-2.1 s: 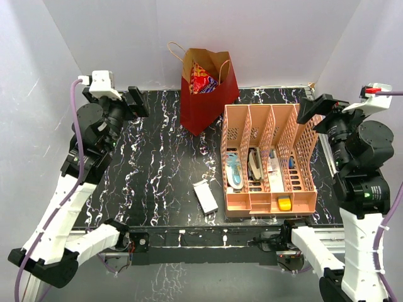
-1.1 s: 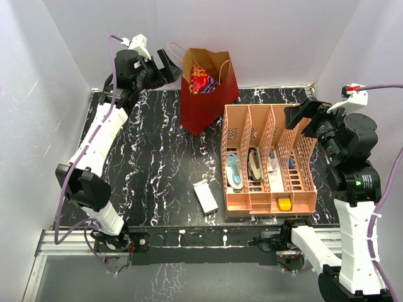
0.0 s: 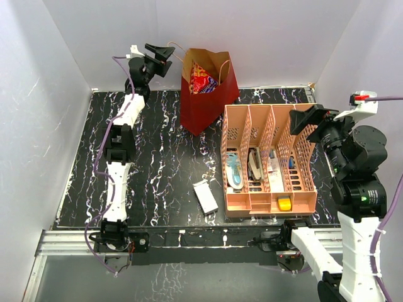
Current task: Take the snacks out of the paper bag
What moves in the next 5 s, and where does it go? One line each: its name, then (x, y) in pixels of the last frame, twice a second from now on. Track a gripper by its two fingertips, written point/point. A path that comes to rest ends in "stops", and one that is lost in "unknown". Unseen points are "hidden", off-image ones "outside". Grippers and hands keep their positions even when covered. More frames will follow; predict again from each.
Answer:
red paper bag: (207, 90) (207, 90) (207, 90) (207, 91) (201, 94) (189, 99) (183, 107) (180, 110) (178, 113) stops
large red snack packet: (202, 82) (202, 82) (202, 83) (202, 84) (197, 90) (180, 102) (172, 111) (169, 115) stops
left gripper: (174, 48)/(171, 63) (173, 47)/(171, 55) (174, 48)/(172, 52) (173, 55)/(171, 58) (167, 64)/(165, 66) (153, 79)/(152, 82) (149, 91)/(148, 94) (147, 100)/(145, 102) (145, 106)/(144, 109) (147, 108)/(146, 110) (149, 109)/(147, 113)
right gripper: (292, 133)/(308, 140) (290, 132)/(305, 138) (289, 132)/(304, 138) (286, 133)/(302, 140) (279, 131)/(297, 139) (259, 107)/(281, 122) (236, 90)/(255, 101) (214, 87)/(229, 93) (200, 82)/(214, 86) (203, 70)/(223, 79) (200, 71)/(211, 77)

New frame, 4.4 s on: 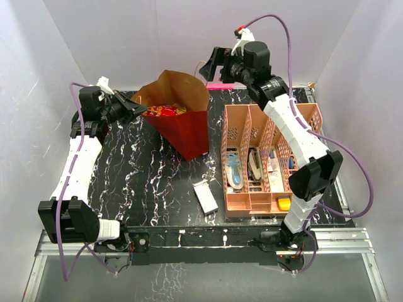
red paper bag: (178, 113) (178, 113) (178, 113) (181, 112) (186, 110) (187, 109) (170, 119) (169, 121) (174, 123) (179, 128) (178, 128)
large red snack packet: (167, 117) (167, 117) (167, 117) (169, 117) (172, 116) (172, 116) (164, 123) (164, 124) (165, 126) (166, 133) (166, 134)
left gripper: (147, 108)/(145, 110) (148, 109)/(147, 112) (150, 111)/(148, 115) (152, 110)/(141, 121) (153, 109)/(135, 123) (152, 107)/(131, 123) (138, 105)/(125, 121) (148, 96)/(168, 120) (161, 108)/(179, 132) (173, 120)/(191, 147) (157, 120)/(172, 145)
right gripper: (201, 72)/(220, 81) (200, 71)/(213, 77) (197, 71)/(201, 75) (201, 62)/(202, 65) (201, 59)/(203, 61) (192, 60)/(194, 62) (169, 71)/(170, 73) (170, 82)/(171, 85) (166, 95)/(168, 98) (168, 108)/(169, 110) (169, 116)/(171, 119)

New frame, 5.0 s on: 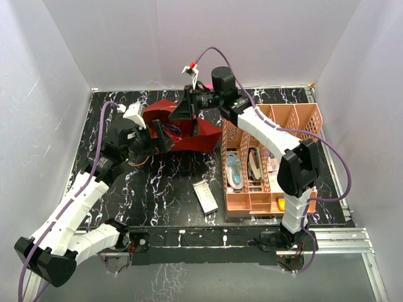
red paper bag: (178, 128) (176, 128) (177, 127) (178, 127) (178, 126) (177, 129) (176, 129) (183, 120) (189, 114) (191, 110) (191, 109)
large red snack packet: (166, 134) (166, 134) (167, 134) (168, 134) (168, 134) (165, 137) (163, 138) (156, 126) (138, 114) (133, 132) (135, 157)
yellow snack packet: hidden hidden hidden hidden hidden hidden hidden hidden (173, 117) (179, 113) (183, 111)
left gripper: (157, 120)/(172, 145) (169, 116)/(175, 138) (168, 120)/(172, 136) (167, 123)/(170, 133) (166, 128)/(167, 132) (163, 129)/(163, 133) (158, 128)/(158, 132) (148, 115)/(148, 120) (129, 105)/(128, 110) (125, 120)/(124, 126) (129, 147)/(128, 152)
right gripper: (169, 116)/(171, 119) (168, 109)/(169, 111) (169, 106)/(170, 109) (169, 104)/(170, 106) (169, 102)/(171, 104) (173, 101)/(174, 104) (177, 97)/(179, 100) (194, 87)/(195, 89) (208, 81)/(209, 83) (216, 78)/(217, 81) (219, 77)/(220, 80)

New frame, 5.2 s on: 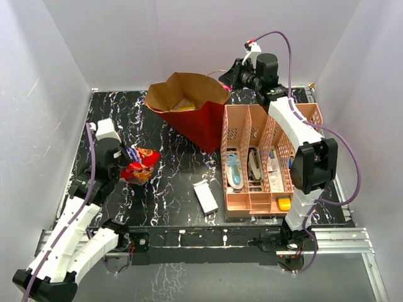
red paper bag: (191, 109) (192, 106) (194, 100) (194, 103) (185, 120) (184, 126) stops
large red snack packet: (135, 165) (146, 182) stops
small purple candy packet: hidden hidden (196, 111) (201, 105) hidden (177, 129) hidden hidden hidden hidden (180, 128)
yellow snack packet: (183, 110) (187, 109) (192, 104) (195, 100) (181, 112) (173, 119) hidden hidden hidden hidden hidden
left gripper: (130, 155)/(130, 160) (141, 163)/(143, 172) (139, 143)/(154, 167) (143, 130)/(159, 155) (147, 122)/(165, 147) (166, 126)/(178, 146) (180, 128)/(183, 143) (186, 126)/(184, 140) (189, 124)/(187, 136) (187, 127)/(186, 133) (181, 129)/(180, 133)
right gripper: (219, 77)/(220, 80) (211, 73)/(213, 75) (205, 54)/(206, 57) (190, 73)/(191, 76) (179, 100)/(180, 102) (181, 104)/(183, 106) (181, 102)/(183, 105) (182, 101)/(183, 104) (182, 100)/(184, 102) stops

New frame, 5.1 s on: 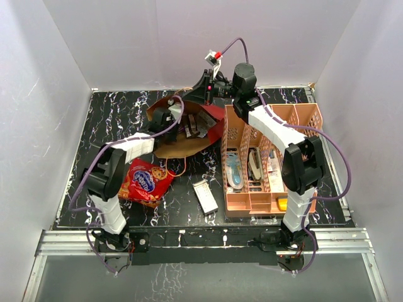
small purple candy packet: (180, 128) (177, 129) (165, 123) hidden hidden (100, 135) hidden hidden hidden (100, 136) (100, 136)
left gripper: (180, 129)/(179, 133) (173, 133)/(172, 137) (160, 131)/(159, 134) (140, 113)/(140, 116) (120, 115)/(122, 118) (104, 133)/(106, 135) (103, 129)/(109, 136) (108, 98)/(119, 118) (119, 92)/(142, 113) (161, 119)/(180, 138) (189, 127)/(198, 144)

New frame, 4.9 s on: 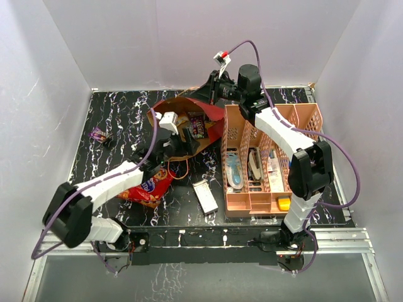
purple M&M's packet: (198, 125) (198, 127) (198, 129) (198, 129) (197, 130) (188, 129) (156, 123) hidden hidden hidden hidden
left gripper: (187, 128)/(198, 145) (193, 126)/(197, 142) (200, 121)/(204, 137) (201, 123)/(204, 135) (199, 129)/(200, 134) (183, 131)/(183, 136) (151, 128)/(150, 132) (130, 127)/(130, 131) (108, 125)/(110, 129) (96, 129)/(99, 133) (90, 134)/(95, 139)

